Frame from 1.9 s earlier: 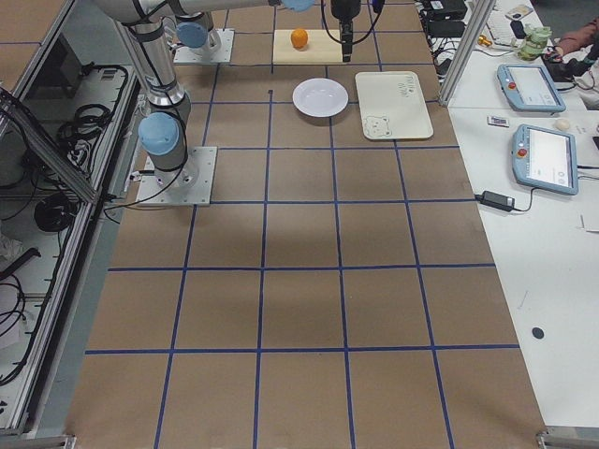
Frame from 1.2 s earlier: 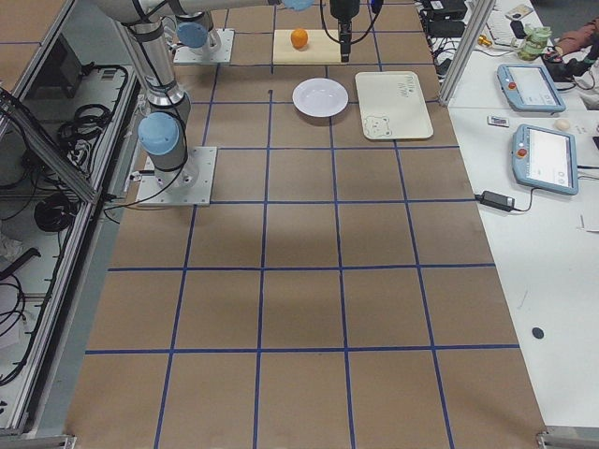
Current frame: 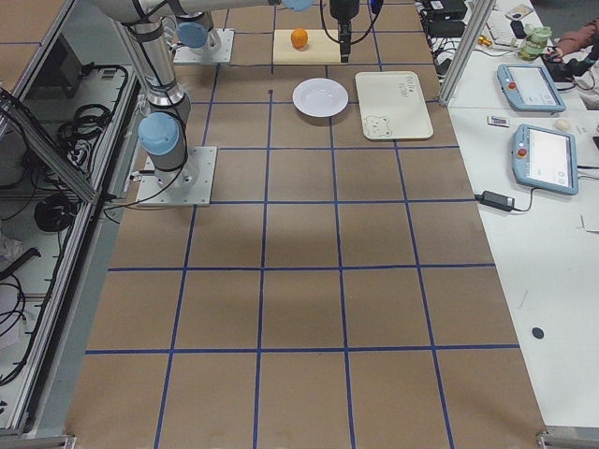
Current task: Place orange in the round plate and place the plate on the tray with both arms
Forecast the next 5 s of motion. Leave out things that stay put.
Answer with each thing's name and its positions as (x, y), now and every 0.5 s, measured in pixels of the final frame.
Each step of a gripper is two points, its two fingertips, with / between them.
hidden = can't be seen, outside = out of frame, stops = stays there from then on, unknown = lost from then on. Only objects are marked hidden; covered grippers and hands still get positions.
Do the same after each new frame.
orange: (299, 38) (299, 38) (299, 38) (300, 38) (304, 37) (309, 36) (314, 52) (319, 73) (319, 87) (318, 98) (318, 98)
robot's left gripper: outside outside/(311, 4) (295, 18)/(304, 30) (295, 29)/(304, 40) (295, 35)/(303, 44) (303, 35)/(309, 43) (317, 44)/(322, 52) (316, 71)/(325, 78) (313, 89)/(321, 96) (322, 75)/(331, 83) (332, 24)/(338, 33)

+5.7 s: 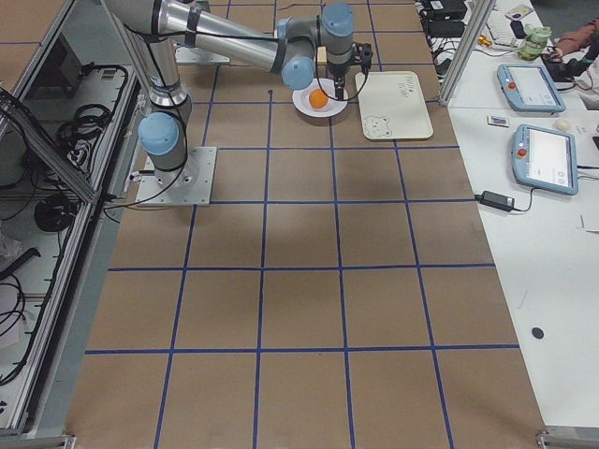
robot's right gripper: (334, 85)/(334, 108) (328, 97)/(326, 120) (323, 100)/(322, 122) (322, 102)/(321, 123) (321, 104)/(320, 123) (321, 103)/(319, 121) (320, 105)/(319, 120) (321, 107)/(320, 119) (320, 110)/(320, 116) stops

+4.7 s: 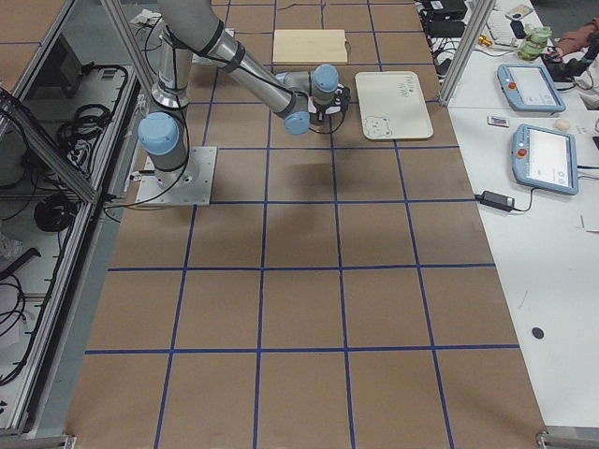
round white plate: (320, 97) (324, 94) (328, 91) (332, 86) (346, 85) (371, 90) (385, 94) (387, 96) stops
robot's right gripper: (320, 111)/(320, 114) (323, 110)/(323, 111) (335, 103)/(334, 104) (337, 98)/(337, 99) (353, 87)/(353, 89) (386, 90)/(386, 92) (390, 101)/(389, 102) (388, 105)/(387, 109) (396, 102)/(393, 123) (391, 100)/(391, 121) (357, 64)/(358, 82)

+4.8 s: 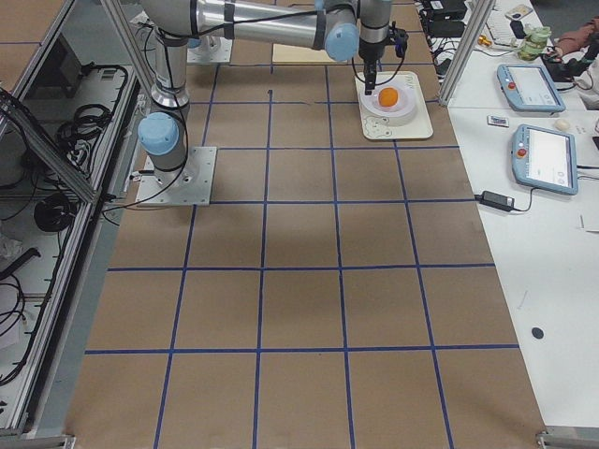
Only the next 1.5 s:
robot's right gripper: (367, 75)/(368, 95) (336, 48)/(339, 66) (333, 44)/(338, 62) (335, 43)/(339, 61)

